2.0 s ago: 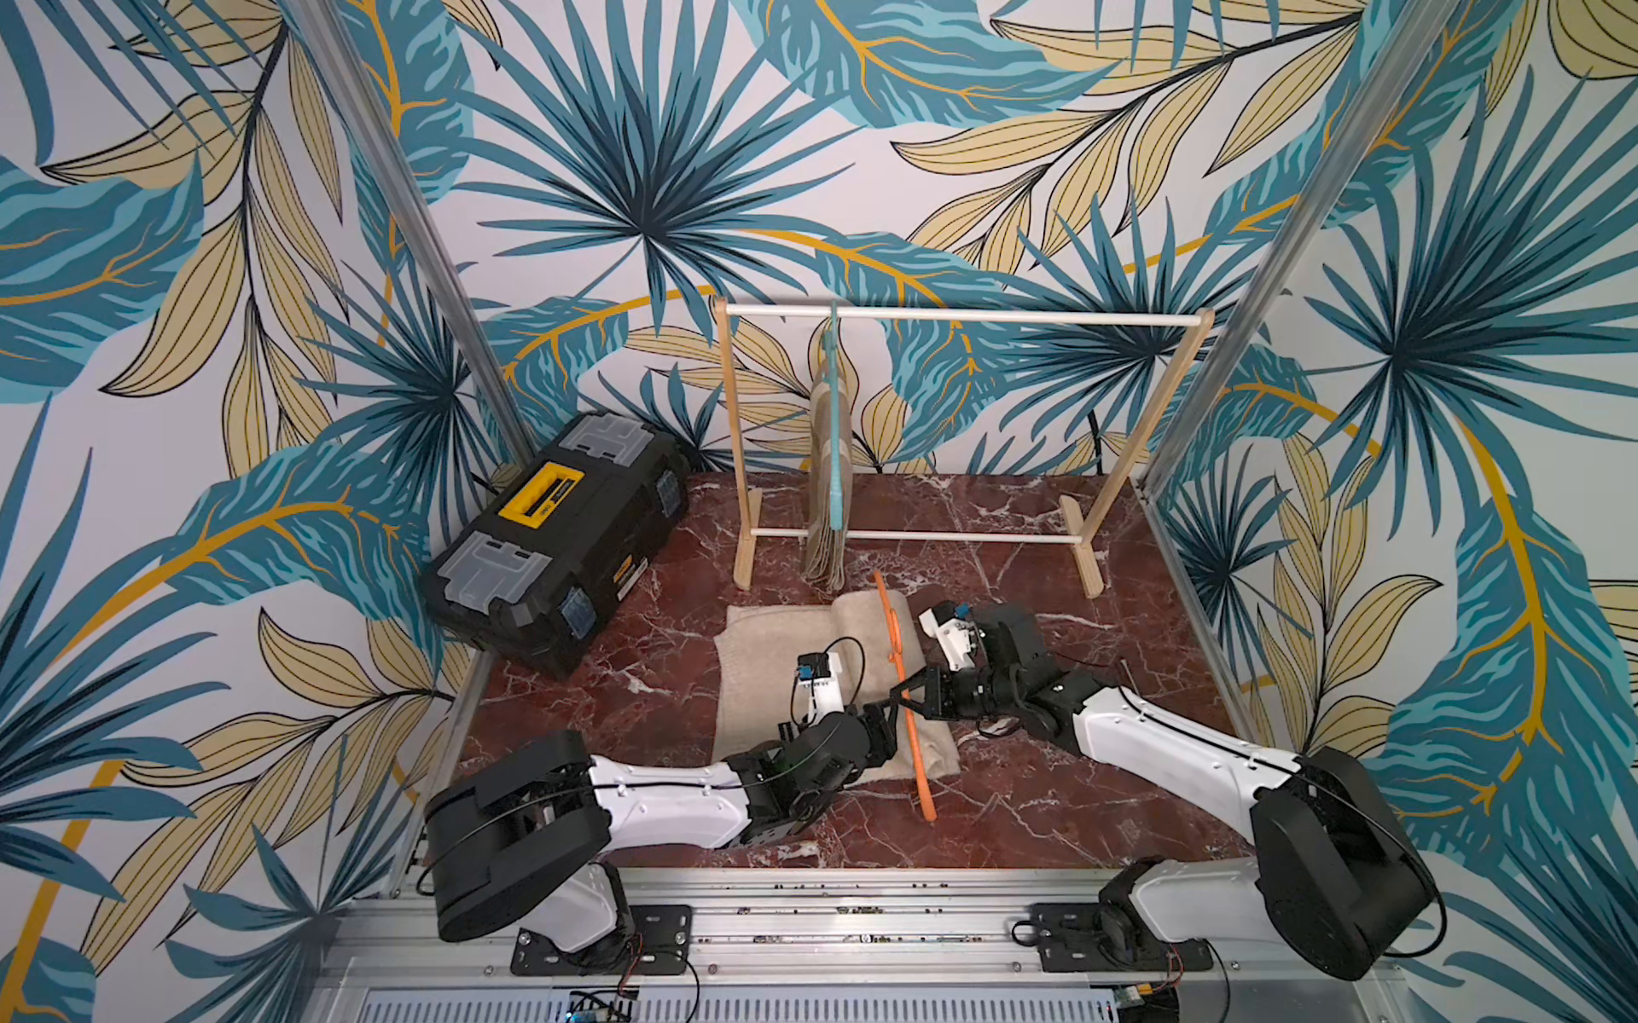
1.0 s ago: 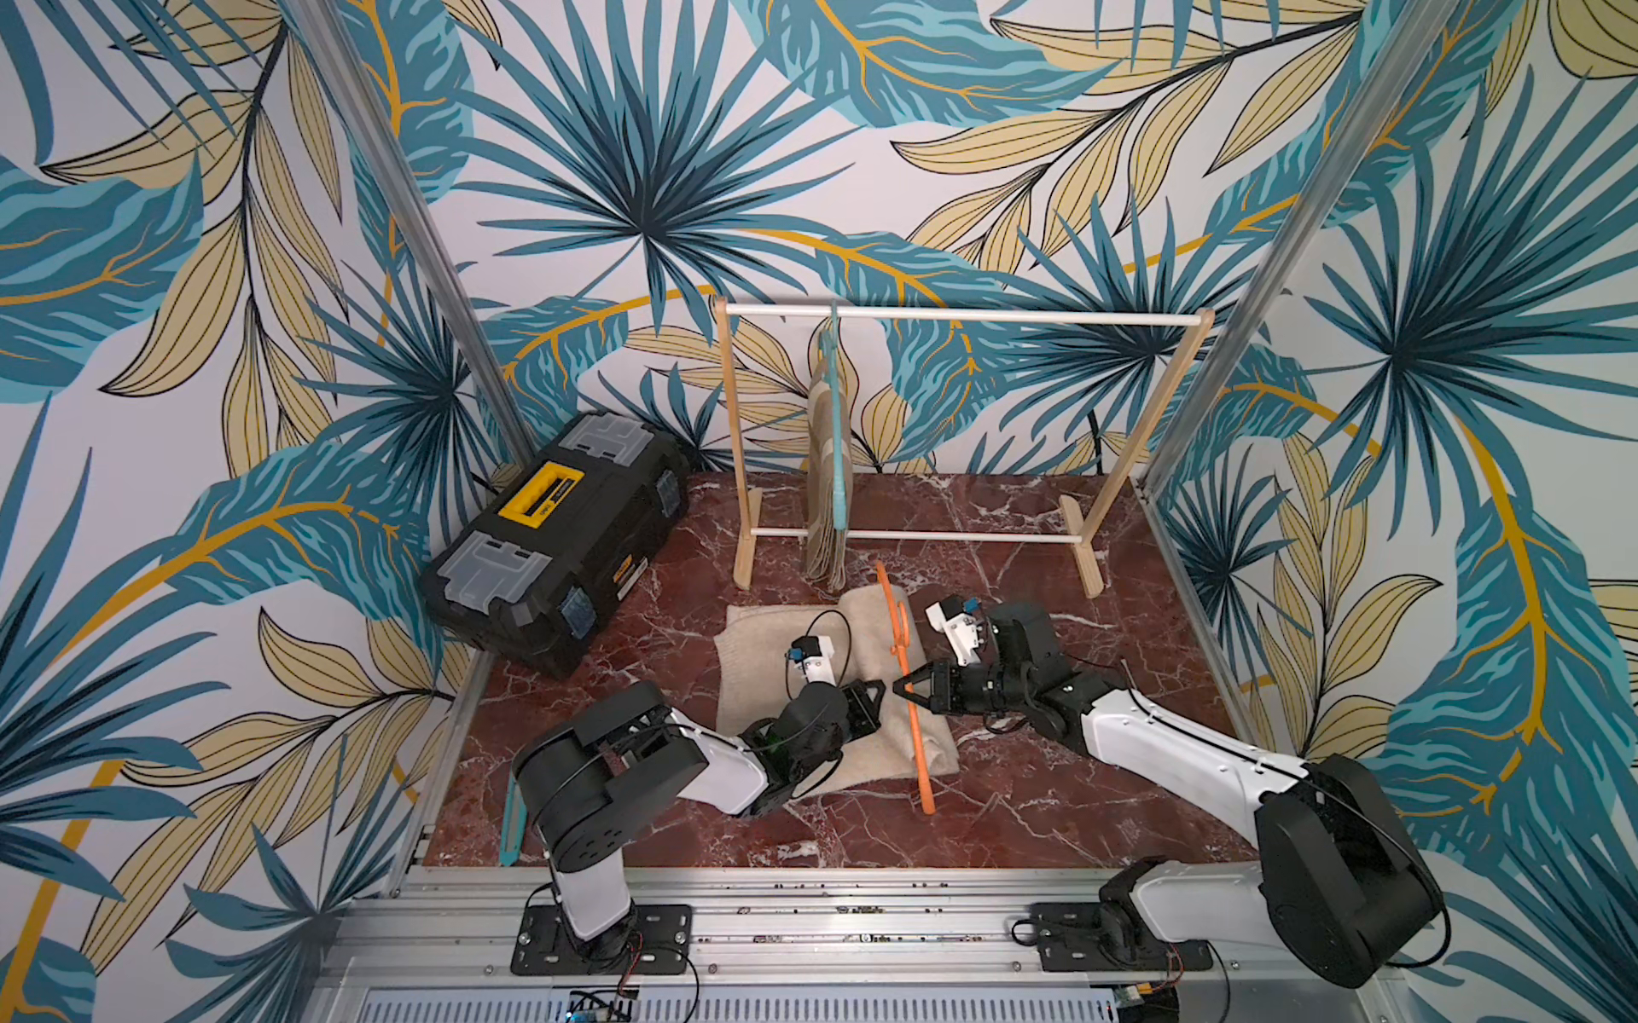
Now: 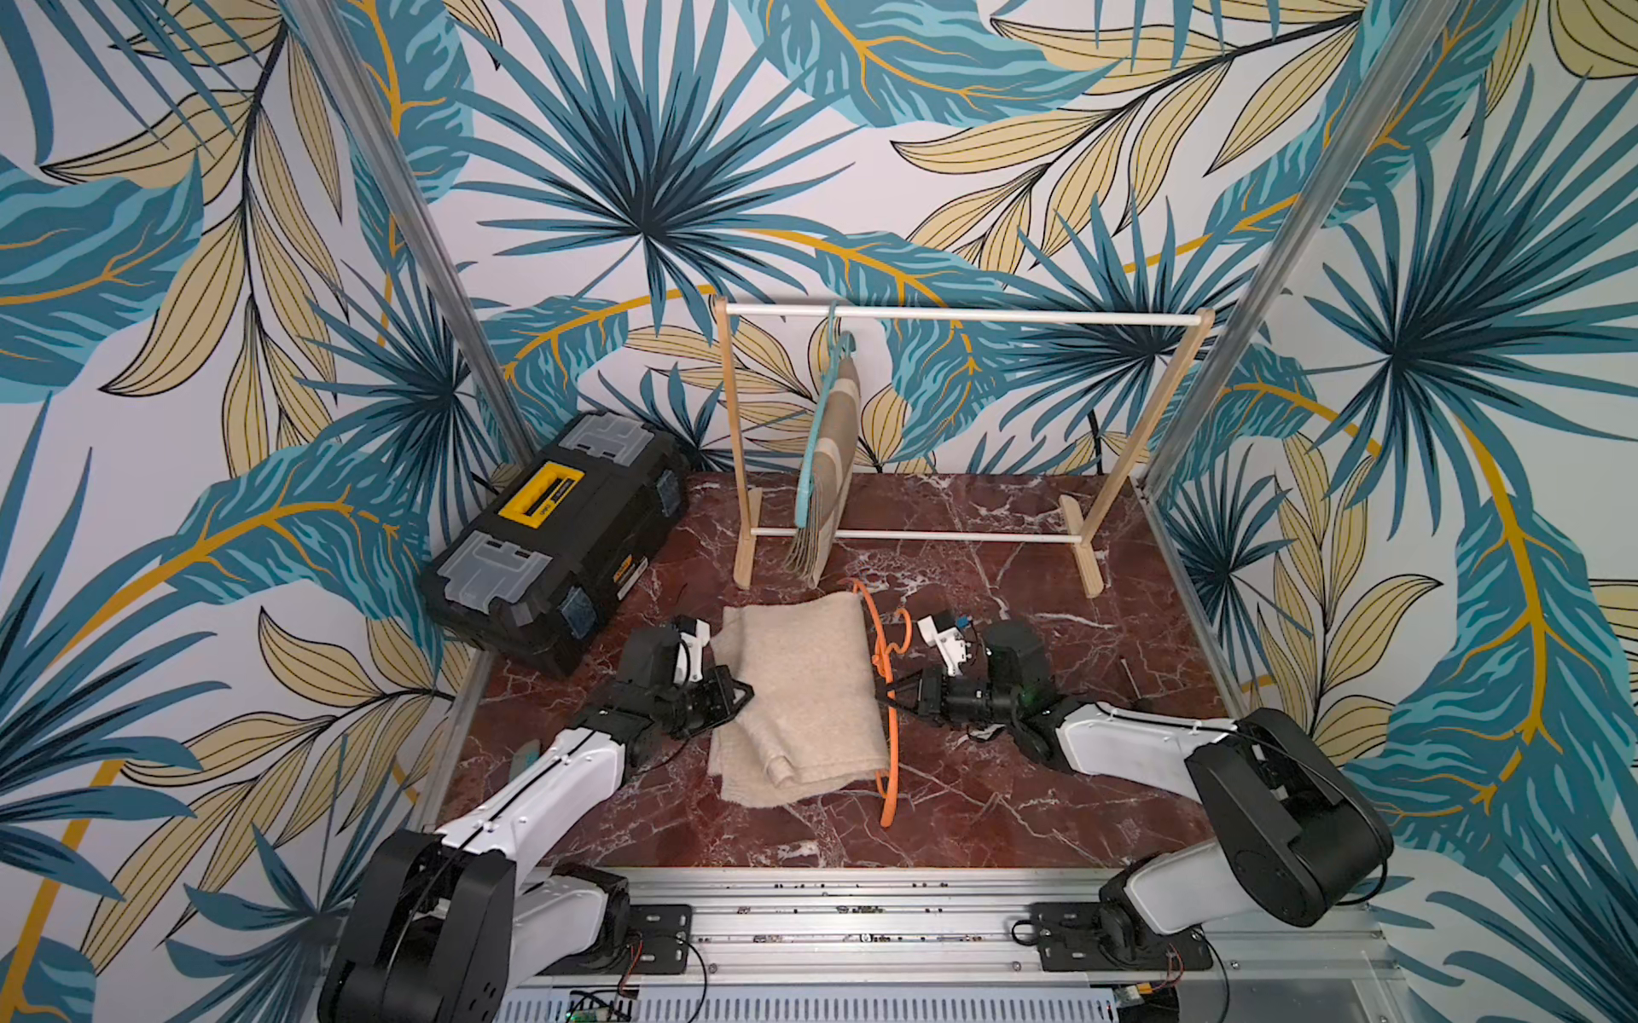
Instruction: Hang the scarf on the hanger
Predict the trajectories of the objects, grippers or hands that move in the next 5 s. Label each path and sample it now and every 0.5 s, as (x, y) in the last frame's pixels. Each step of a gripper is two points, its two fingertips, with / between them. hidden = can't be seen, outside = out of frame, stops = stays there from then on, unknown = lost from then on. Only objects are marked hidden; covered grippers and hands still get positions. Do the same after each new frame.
beige scarf: (801, 698) (796, 701) (814, 693) (861, 633) (880, 601) (887, 584) (900, 552) (898, 532) (903, 527) stops
orange hanger: (886, 696) (883, 696) (883, 673) (889, 609) (903, 573) (910, 558) (929, 525) (939, 499) (944, 494) stops
robot's left gripper: (748, 693)/(750, 692) (718, 693)/(720, 691) (711, 710)/(753, 690) (757, 645)/(798, 635) (860, 576)/(905, 577) (875, 602)/(923, 607) (840, 619)/(888, 625) (852, 662)/(878, 641) (864, 630)/(870, 608) (892, 629)/(897, 607) (901, 608)/(901, 606)
robot's right gripper: (877, 694)/(880, 696) (874, 699)/(877, 700) (870, 672)/(873, 674) (875, 612)/(879, 614) (887, 553)/(891, 555) (896, 542)/(900, 544) (913, 520)/(917, 523) (926, 493)/(929, 496) stops

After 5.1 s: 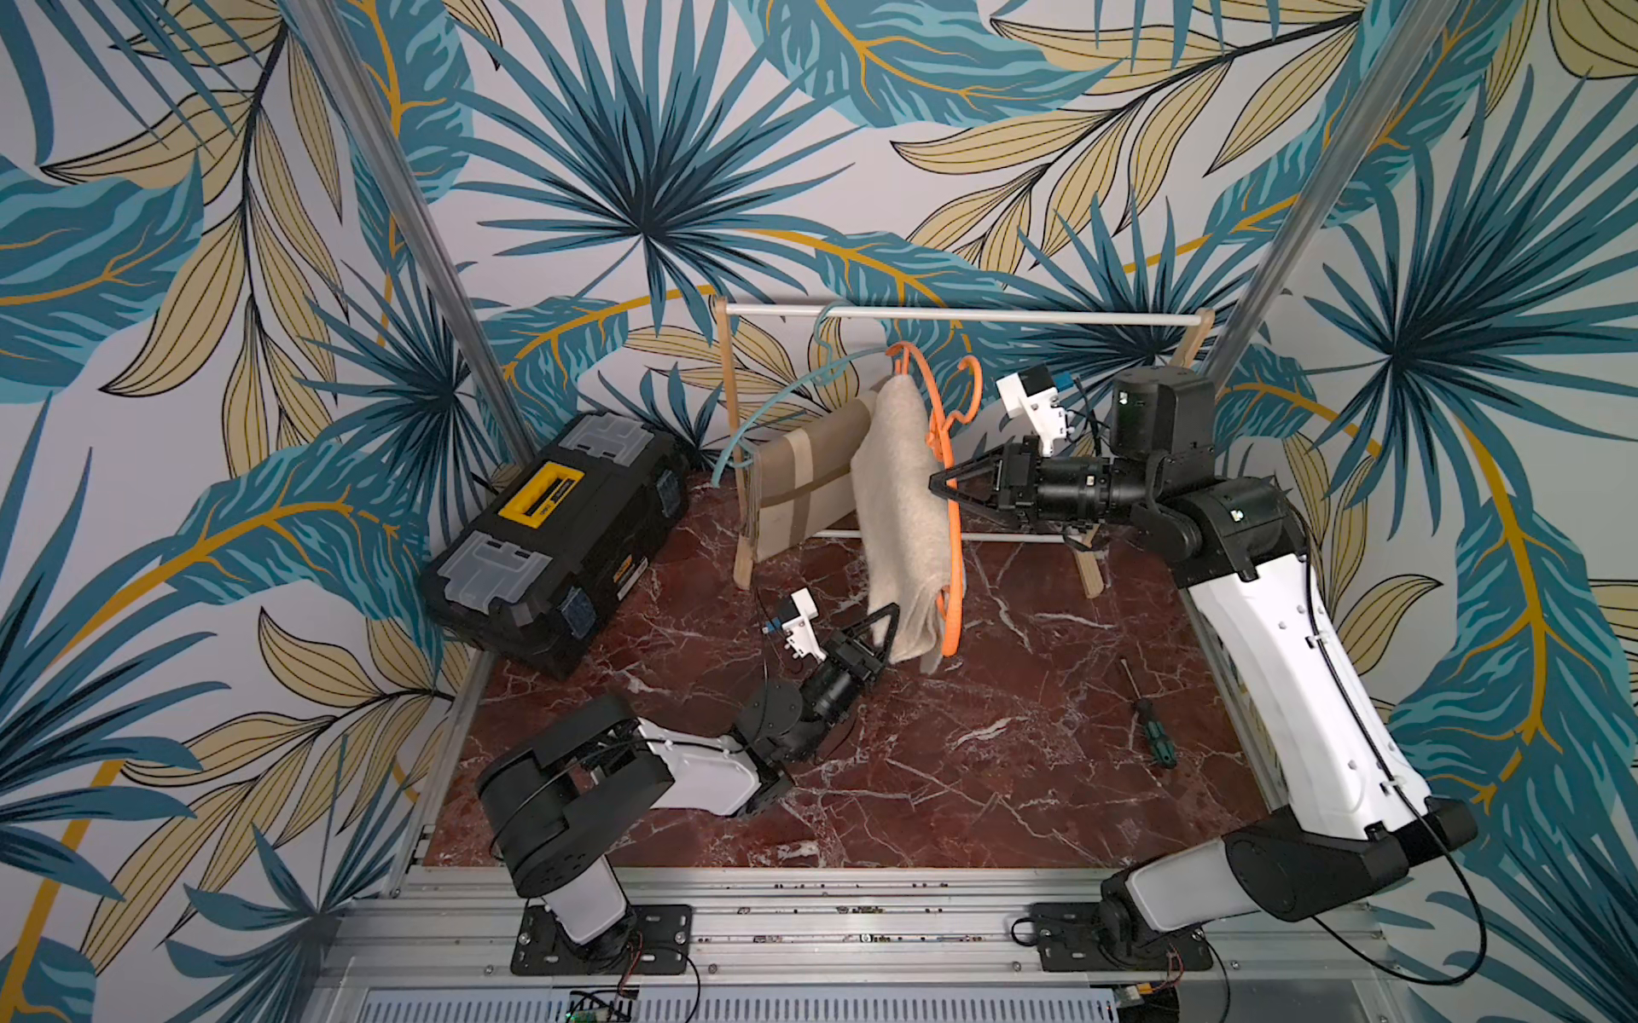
beige scarf: (904, 519) (914, 524) (918, 529) (936, 505) (930, 475) (958, 444) (958, 444) (958, 454) (968, 476) stops
orange hanger: (944, 486) (952, 478) (956, 488) (975, 461) (968, 432) (989, 411) stops
robot's left gripper: (899, 611)/(899, 610) (886, 628)/(887, 626) (856, 631)/(862, 620) (813, 625)/(839, 613) (858, 577)/(887, 569) (823, 568)/(849, 555) (813, 567)/(838, 552) (814, 569)/(838, 553) (809, 568)/(834, 551) (754, 568)/(804, 556) (614, 628)/(686, 624)
robot's right gripper: (931, 481)/(934, 484) (936, 473)/(938, 477) (940, 480)/(942, 484) (958, 460)/(960, 464) (955, 422)/(957, 425) (979, 390)/(982, 393) (975, 395)/(977, 399) (970, 391)/(971, 395) (972, 378)/(997, 415) (1030, 422)/(1080, 448) (1063, 587)/(1126, 613)

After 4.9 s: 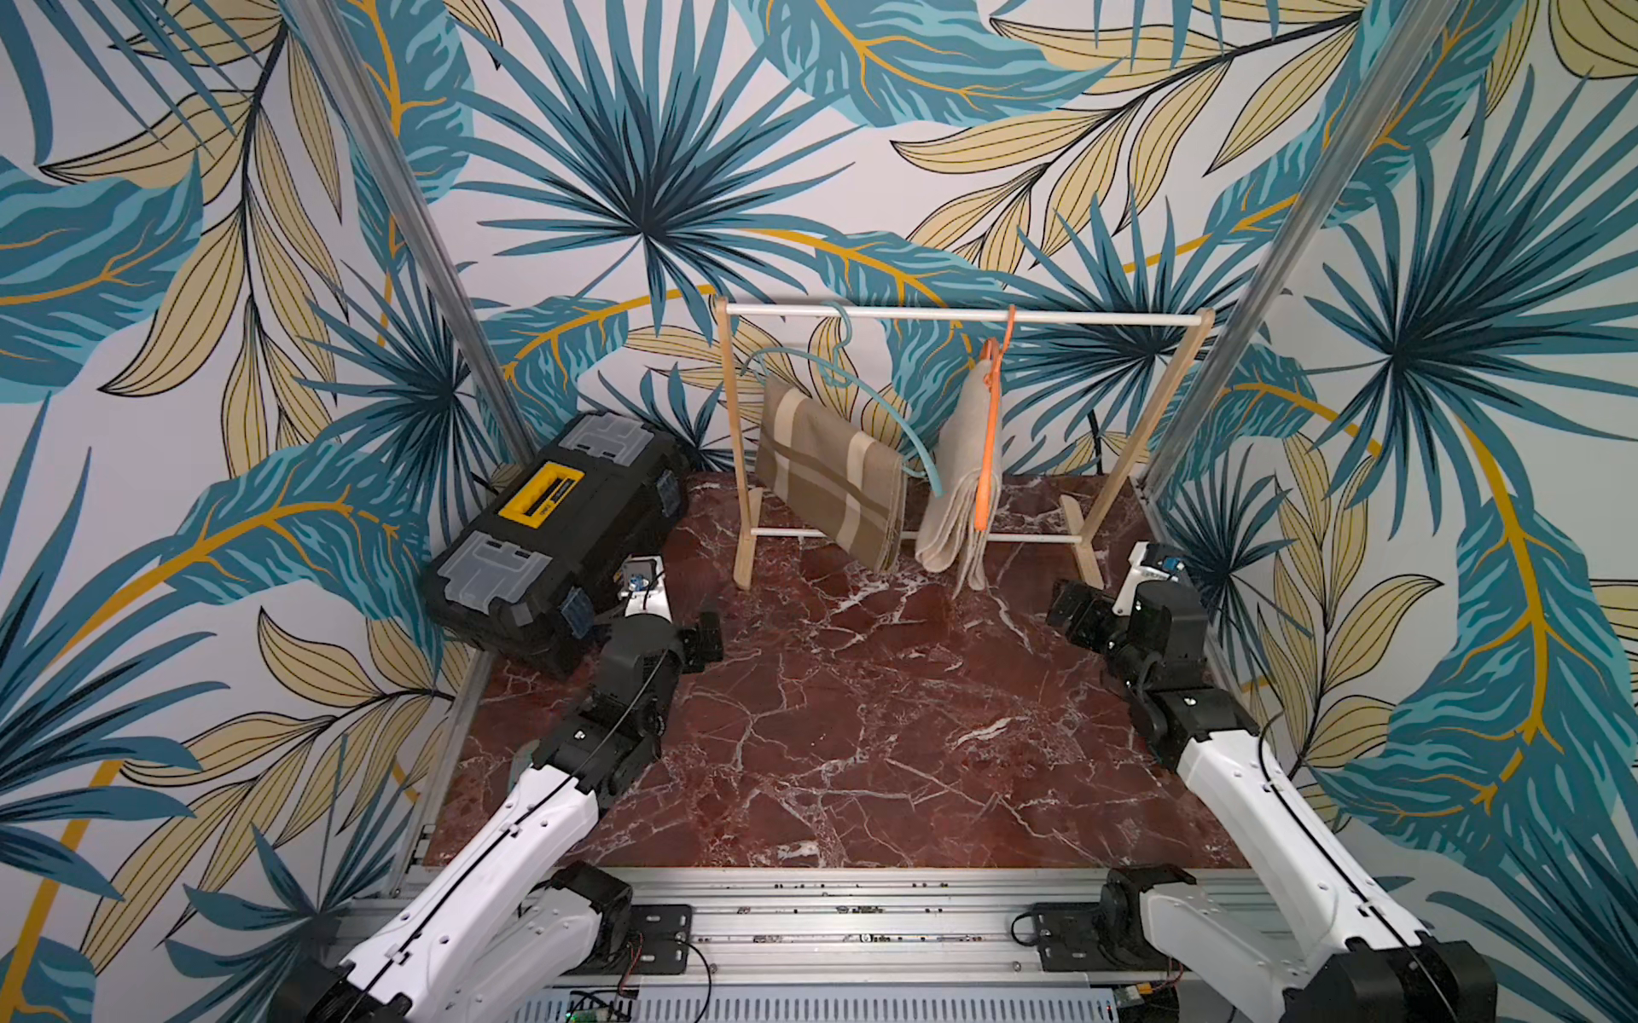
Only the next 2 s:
robot's left gripper: (632, 605)/(706, 600) (589, 627)/(656, 620) (600, 613)/(666, 609) stops
robot's right gripper: (1059, 581)/(1121, 605) (1078, 597)/(1143, 622) (1084, 609)/(1151, 628) (1076, 609)/(1143, 621) (1074, 606)/(1141, 617)

